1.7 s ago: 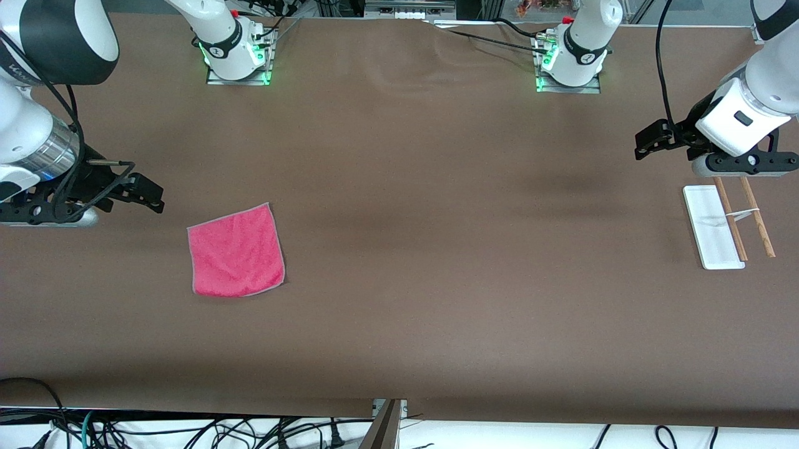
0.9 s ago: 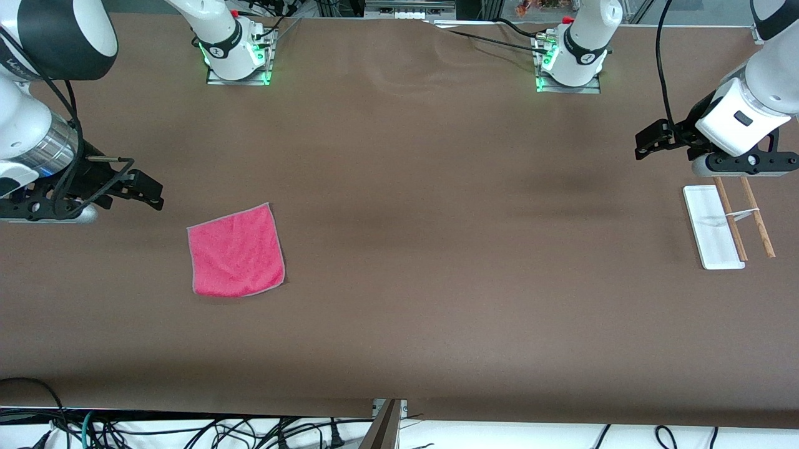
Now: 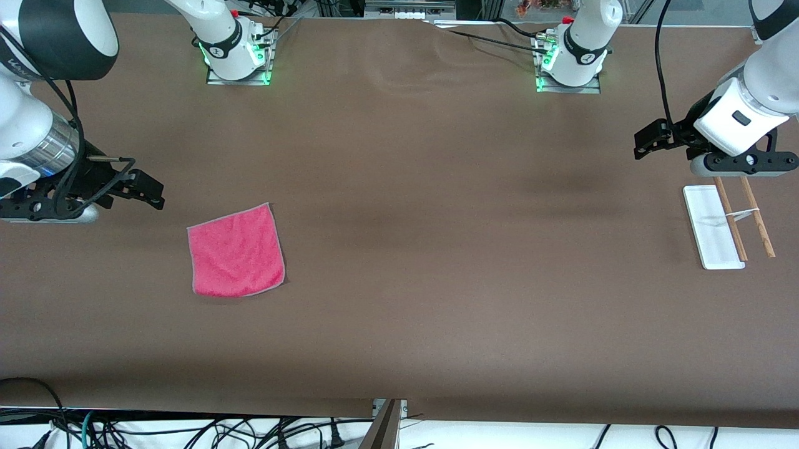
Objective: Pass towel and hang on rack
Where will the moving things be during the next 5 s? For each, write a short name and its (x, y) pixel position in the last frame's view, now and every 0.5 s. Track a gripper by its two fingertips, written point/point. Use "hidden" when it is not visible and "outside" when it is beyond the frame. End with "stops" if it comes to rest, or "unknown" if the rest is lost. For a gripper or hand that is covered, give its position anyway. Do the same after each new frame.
pink and grey towel: (236, 253) (236, 253) (236, 253) (236, 253) (236, 254) (236, 256) (247, 255) (278, 251) (308, 247) (349, 236) (410, 210)
robot's left gripper: (637, 154)/(685, 154) (637, 154)/(685, 154) (639, 153)/(687, 153) (637, 152)/(686, 153) (637, 151)/(686, 151) (637, 150)/(686, 151) (637, 149)/(685, 150) (637, 149)/(685, 150) (637, 149)/(685, 150) (598, 143)/(643, 150) (523, 161)/(563, 175)
robot's right gripper: (114, 204)/(160, 206) (157, 202)/(201, 198) (227, 229)/(260, 225) (254, 256)/(286, 255) (261, 269)/(291, 269) (265, 274)/(287, 273) (273, 274)/(280, 274) (275, 274)/(276, 274) (290, 249)/(291, 249) (347, 215)/(348, 215) (412, 186)/(413, 187)

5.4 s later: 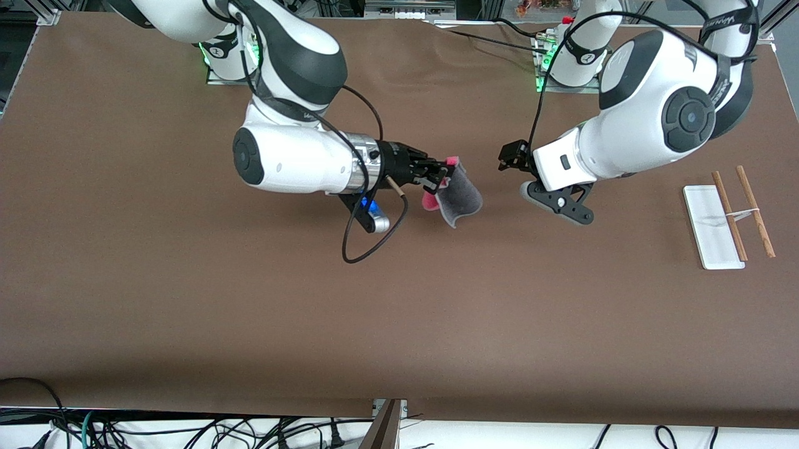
pink and grey towel: (454, 195) (461, 191) (460, 192) (460, 192) (459, 192) (455, 192) (450, 192) (449, 195) (457, 199) (502, 228) (570, 233)
robot's left gripper: (503, 165)/(539, 185) (495, 179)/(523, 205) (492, 194)/(515, 222) (497, 200)/(513, 232) (491, 189)/(494, 226) (478, 188)/(477, 212) (470, 197)/(470, 200) (468, 198)/(468, 199) (481, 203)/(481, 204) (507, 205)/(506, 206) (586, 216)/(586, 217)
robot's right gripper: (452, 170)/(452, 170) (463, 165)/(463, 166) (463, 166)/(464, 167) (464, 166)/(464, 167) (464, 166)/(464, 167) (464, 167)/(464, 167) (464, 167)/(464, 167) (464, 168)/(465, 168) (450, 164)/(469, 183) (407, 184)/(431, 212) (358, 184)/(391, 202)

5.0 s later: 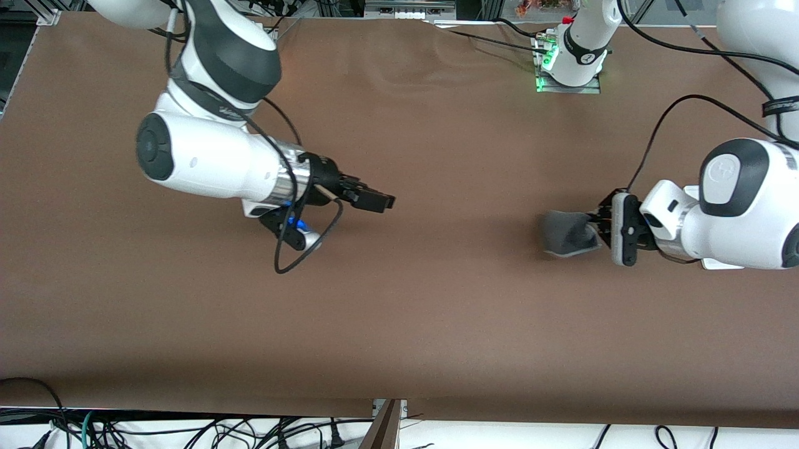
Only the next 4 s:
pink and grey towel: (569, 233) (658, 237) (715, 228) (729, 218) (744, 207) (736, 205) stops
robot's left gripper: (585, 216)/(585, 217) (688, 220)/(688, 221) (778, 195)/(778, 196) outside outside (794, 187)/outside outside (791, 180)/outside (698, 175)/(741, 193)
robot's right gripper: (359, 184)/(392, 202) (262, 168)/(301, 172) (137, 165)/(185, 165) (93, 160)/(141, 156) (88, 168)/(138, 165) (86, 170)/(137, 167) stops

